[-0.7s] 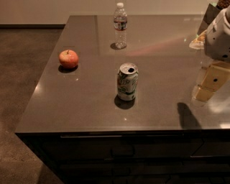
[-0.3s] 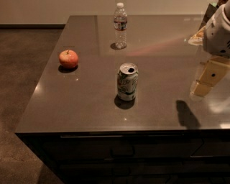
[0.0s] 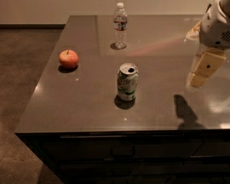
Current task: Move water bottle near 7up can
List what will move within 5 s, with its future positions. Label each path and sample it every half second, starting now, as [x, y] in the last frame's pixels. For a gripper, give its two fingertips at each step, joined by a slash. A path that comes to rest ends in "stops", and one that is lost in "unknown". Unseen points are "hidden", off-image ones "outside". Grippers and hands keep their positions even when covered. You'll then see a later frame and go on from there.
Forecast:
robot gripper: [192, 89]/[187, 37] [180, 74]/[181, 28] [169, 61]/[175, 21] [156, 50]/[168, 15] [144, 43]/[159, 12] [132, 35]/[151, 9] [122, 28]/[142, 7] [111, 24]/[134, 8] [105, 22]/[129, 9] [104, 23]/[127, 12] [109, 22]/[123, 14]

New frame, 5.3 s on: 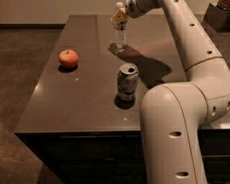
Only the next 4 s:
clear plastic water bottle: [120, 26] [124, 24] [130, 27] [133, 35] [129, 48] [124, 58] [121, 61] [120, 63] [121, 65]
robot gripper: [112, 20]/[120, 15] [116, 18]/[125, 11] [123, 20]/[131, 13] [127, 29]/[135, 20] [122, 43]/[130, 33] [118, 54]/[126, 42] [115, 57]/[123, 45] [114, 63]/[123, 45] [116, 74]/[126, 36]

